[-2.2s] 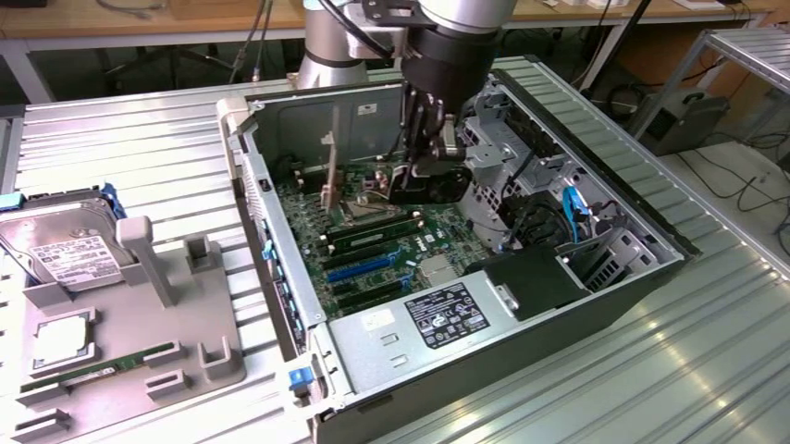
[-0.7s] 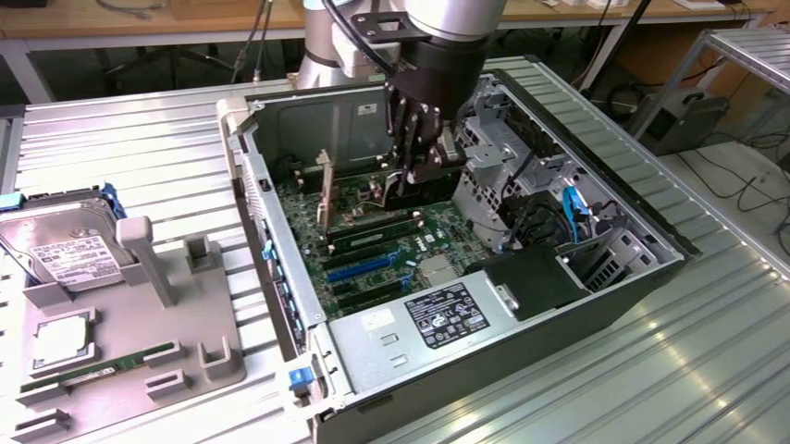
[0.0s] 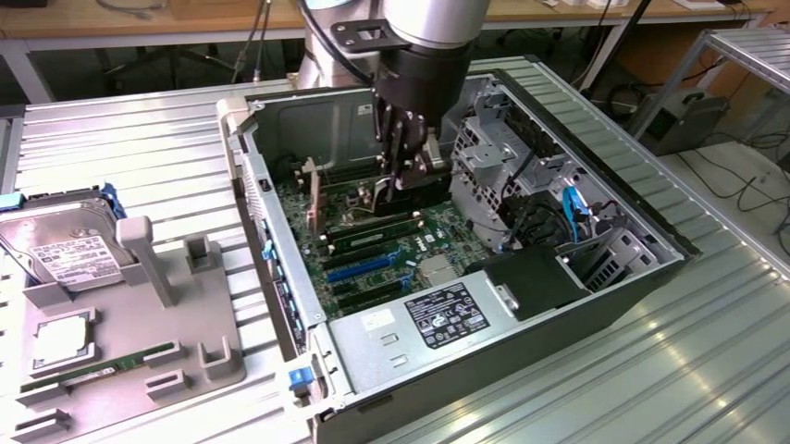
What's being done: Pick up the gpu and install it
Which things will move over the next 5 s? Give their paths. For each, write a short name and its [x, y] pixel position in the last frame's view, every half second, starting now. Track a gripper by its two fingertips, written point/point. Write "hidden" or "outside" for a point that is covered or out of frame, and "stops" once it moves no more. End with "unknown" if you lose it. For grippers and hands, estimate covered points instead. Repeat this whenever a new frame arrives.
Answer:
graphics card with black cooler: [379, 202] [375, 208] [371, 214] [369, 220] [367, 226] [366, 231] [365, 235] [364, 238] [363, 239] [363, 240] [361, 245]
gripper: [389, 187]/[395, 198] [384, 194]/[390, 205] [382, 203]/[387, 214] [380, 210]/[385, 221] [378, 215]/[383, 226] [375, 223]/[380, 233] [375, 227]/[380, 238] [374, 230]/[379, 241] [374, 230]/[379, 241] [373, 231]/[378, 242] [369, 237]/[374, 248]

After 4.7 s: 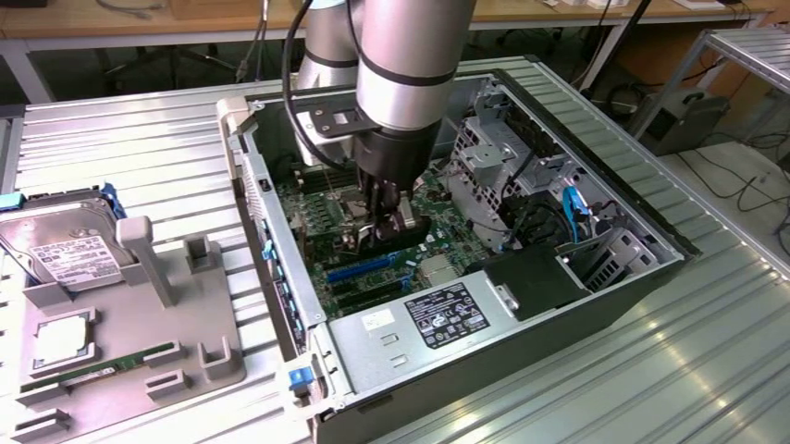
gripper: [373, 232]/[378, 242] [366, 244]/[371, 255] [364, 247]/[368, 257] [359, 246]/[364, 257] stops

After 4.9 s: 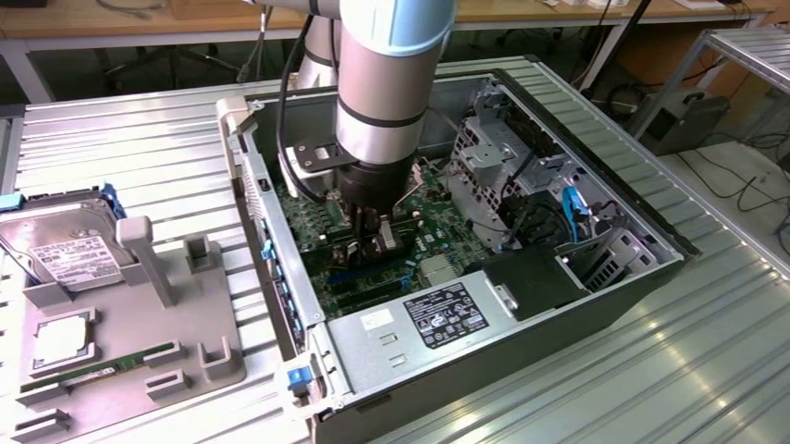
gripper: [358, 249]/[362, 259] [358, 249]/[362, 259] [358, 250]/[362, 260] [357, 250]/[362, 260] [356, 244]/[364, 263] [357, 235]/[366, 254] [359, 229]/[367, 246] [362, 234]/[364, 238] stops

